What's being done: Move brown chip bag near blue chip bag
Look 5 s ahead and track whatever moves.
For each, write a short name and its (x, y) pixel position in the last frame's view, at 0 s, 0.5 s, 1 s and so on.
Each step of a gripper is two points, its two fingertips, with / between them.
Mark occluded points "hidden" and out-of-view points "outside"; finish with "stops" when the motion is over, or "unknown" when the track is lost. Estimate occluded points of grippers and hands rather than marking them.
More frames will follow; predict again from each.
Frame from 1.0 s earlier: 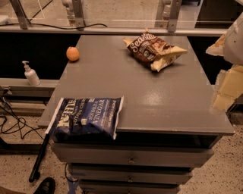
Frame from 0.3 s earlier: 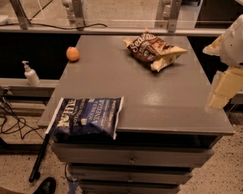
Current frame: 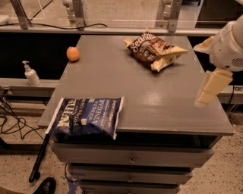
robot gripper: (194, 48)/(198, 105) (183, 38)/(185, 90) (176, 31)/(176, 77) (174, 32)/(174, 77) (171, 34)/(170, 78) (170, 37)/(167, 78) (170, 38)/(167, 75) (166, 46)/(164, 63) (166, 49)/(166, 54) (166, 49)/(167, 53) (168, 51)/(169, 55)

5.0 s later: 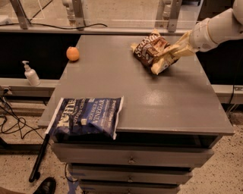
brown chip bag: (156, 53) (152, 57) (148, 61) (146, 63) (140, 69) (134, 76) (131, 79) (128, 82) stops
robot gripper: (168, 51)/(169, 55) (167, 52)/(168, 56) (168, 53)/(169, 57) (168, 54)/(170, 58) (162, 61)/(164, 66) (154, 69)/(157, 75) (151, 74)/(154, 81) (148, 80)/(151, 86) (145, 78)/(153, 96) (155, 57)/(174, 99) (180, 35)/(194, 85)

